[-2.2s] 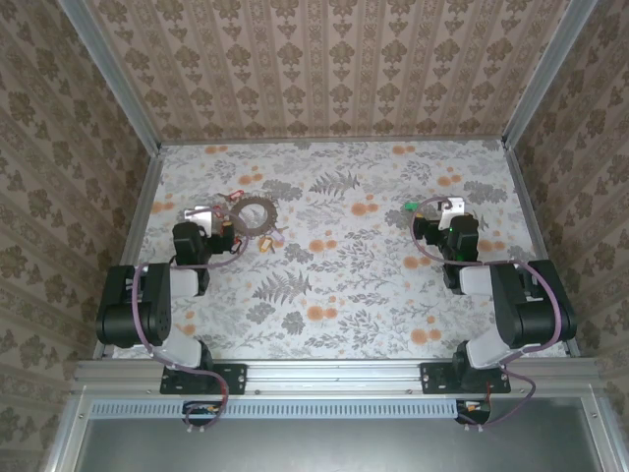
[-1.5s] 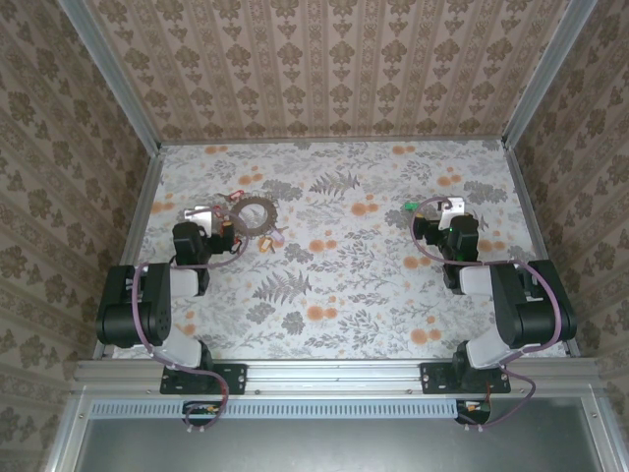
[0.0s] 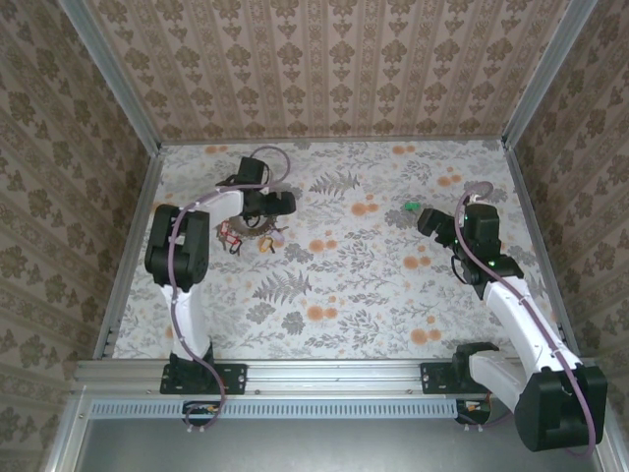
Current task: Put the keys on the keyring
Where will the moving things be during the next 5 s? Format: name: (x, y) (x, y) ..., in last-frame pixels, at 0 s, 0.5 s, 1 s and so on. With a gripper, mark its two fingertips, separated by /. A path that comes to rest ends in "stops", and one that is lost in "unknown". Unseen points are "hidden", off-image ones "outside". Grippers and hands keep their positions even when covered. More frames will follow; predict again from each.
large metal keyring with tagged keys: (253, 218) (294, 246) (321, 264) (326, 268) (329, 270) (329, 270) (329, 270) (329, 269) (331, 264) (340, 269) (346, 274)
robot's left gripper: (261, 212)/(289, 207) (294, 231)/(321, 230) (301, 286)/(326, 282) (264, 250)/(290, 241) (262, 244)/(292, 247) (264, 239)/(293, 245) (271, 239)/(299, 249) (274, 236)/(302, 250) (292, 217)/(314, 241) (316, 233)/(325, 251) (330, 248)/(334, 269)
robot's right gripper: (427, 215)/(458, 228) (424, 220)/(451, 233) (398, 228)/(419, 235) (356, 269)/(365, 267) (354, 291)/(363, 291) (358, 291)/(364, 298) (351, 283)/(354, 289) (351, 287)/(351, 288) (353, 265)/(353, 265) (354, 253)/(354, 253) (348, 250)/(349, 250)

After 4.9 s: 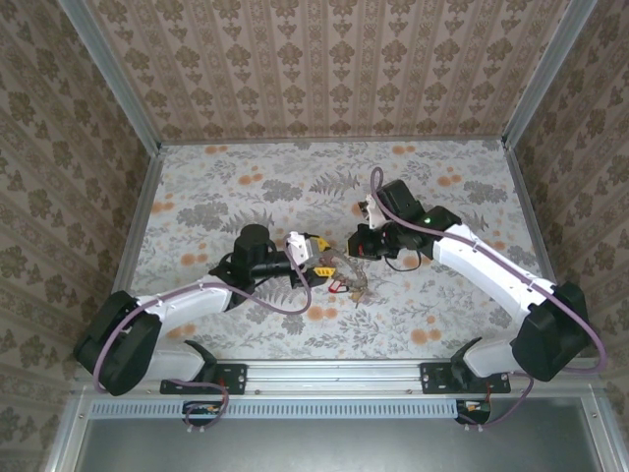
large metal keyring with tagged keys: (346, 274) (347, 274) (351, 289) (354, 290) (358, 291) (353, 289) (349, 286) (344, 284) (341, 283) (339, 283) (338, 288)
robot's left gripper: (330, 249)/(334, 270) (324, 241)/(330, 267) (323, 244)/(329, 271) (349, 267)/(350, 286) (348, 267)/(349, 285) (326, 267)/(329, 287) (332, 270)/(334, 291) (336, 267)/(338, 285) (342, 279)/(343, 295) (331, 274)/(333, 296) (319, 264)/(323, 280)
robot's right gripper: (348, 252)/(349, 253) (349, 260)/(349, 259) (357, 269)/(357, 268) (357, 271)/(357, 271) (354, 270)/(354, 270) (346, 265)/(346, 265) (342, 261)/(342, 261) (340, 259)/(340, 259) (339, 260)/(339, 260) (339, 263)/(339, 263) (338, 270)/(338, 270)

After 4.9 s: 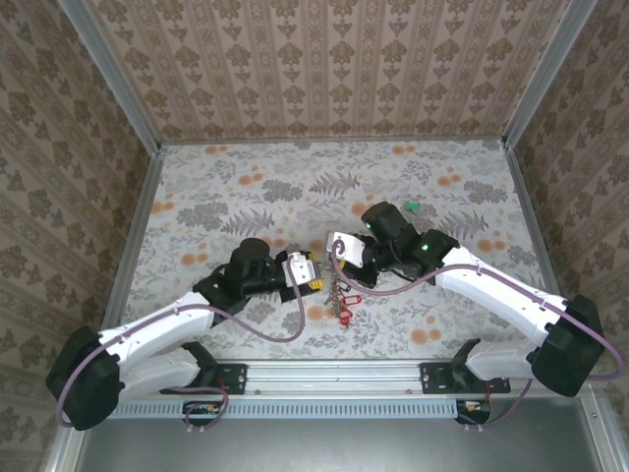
large metal keyring with tagged keys: (337, 286) (340, 294) (340, 296) (339, 297) (339, 299) (339, 301) (338, 303) (337, 302) (336, 301) (334, 300) (330, 299)
robot's left gripper: (319, 264)/(323, 280) (330, 272)/(332, 286) (335, 272)/(337, 283) (337, 280)/(337, 281) (333, 285)/(333, 286) (333, 285)/(333, 286) (331, 284)/(331, 286) (326, 276)/(327, 286) (326, 275)/(327, 285) (327, 281)/(327, 281) (320, 279)/(320, 280)
robot's right gripper: (337, 268)/(337, 267) (340, 276)/(340, 276) (337, 279)/(337, 279) (337, 280)/(337, 276) (345, 291)/(344, 278) (336, 288)/(336, 281) (334, 284)/(334, 284) (336, 281)/(336, 281) (334, 281)/(334, 280) (332, 281)/(332, 281) (333, 285)/(333, 274)

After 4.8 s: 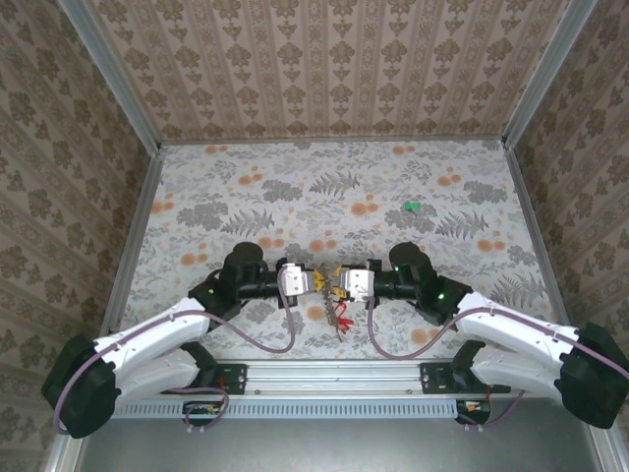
robot's right gripper: (334, 287)/(334, 276) (328, 283)/(329, 273) (326, 281)/(326, 279) (325, 276)/(326, 275) (325, 275)/(325, 275) (325, 276)/(325, 276) (327, 277)/(327, 276) (332, 285)/(332, 276) (333, 285)/(333, 278) (334, 280)/(334, 280) (335, 277)/(335, 277)

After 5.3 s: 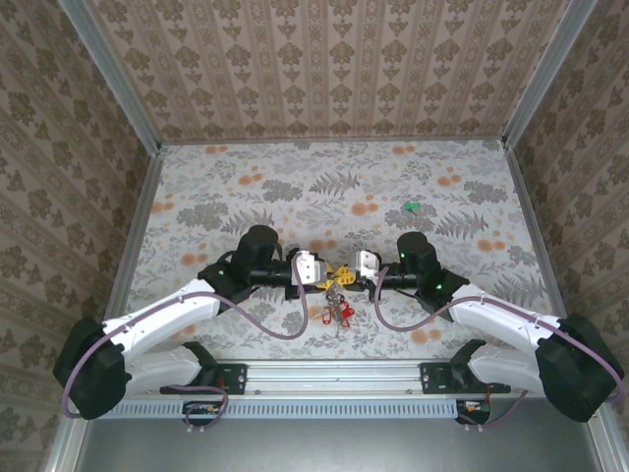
robot's left gripper: (332, 273)/(332, 282) (333, 275)/(333, 281) (332, 275)/(333, 281) (331, 275)/(332, 281) (331, 279)/(331, 279) (326, 270)/(326, 270) (327, 274)/(327, 274) stops
robot's right gripper: (335, 278)/(335, 277) (335, 278)/(335, 278) (335, 278)/(335, 277) (335, 277)/(335, 277) (335, 282)/(336, 268) (360, 234)/(378, 220) (357, 231)/(372, 222) (339, 282)/(339, 270) (337, 284)/(336, 272) (333, 278)/(333, 277) (333, 276)/(333, 276)

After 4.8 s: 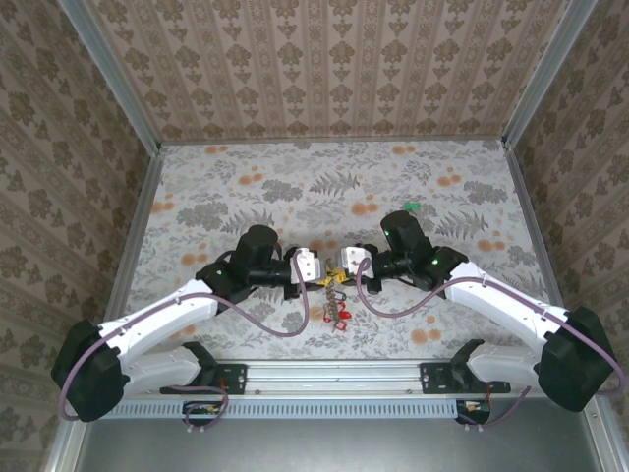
key with green tag: (413, 209) (413, 209) (413, 209) (413, 209) (413, 209) (408, 215) (399, 224) (391, 233) hidden hidden hidden
robot's left gripper: (330, 273)/(330, 278) (329, 274)/(329, 274) (327, 275)/(327, 275) (332, 273)/(332, 273) (332, 271)/(332, 271) (332, 271)/(332, 271) (331, 271)/(331, 271) (332, 269)/(332, 269) (334, 271)/(334, 271) (341, 275)/(341, 275) (343, 273)/(343, 273)
robot's right gripper: (333, 277)/(333, 277) (333, 280)/(333, 267) (388, 213)/(414, 208) (406, 199)/(419, 202) (402, 203)/(414, 207) (402, 205)/(409, 207) (404, 206)/(407, 207) (397, 205)/(398, 205) (373, 249)/(373, 249) (351, 277)/(351, 276) (349, 270)/(349, 270)

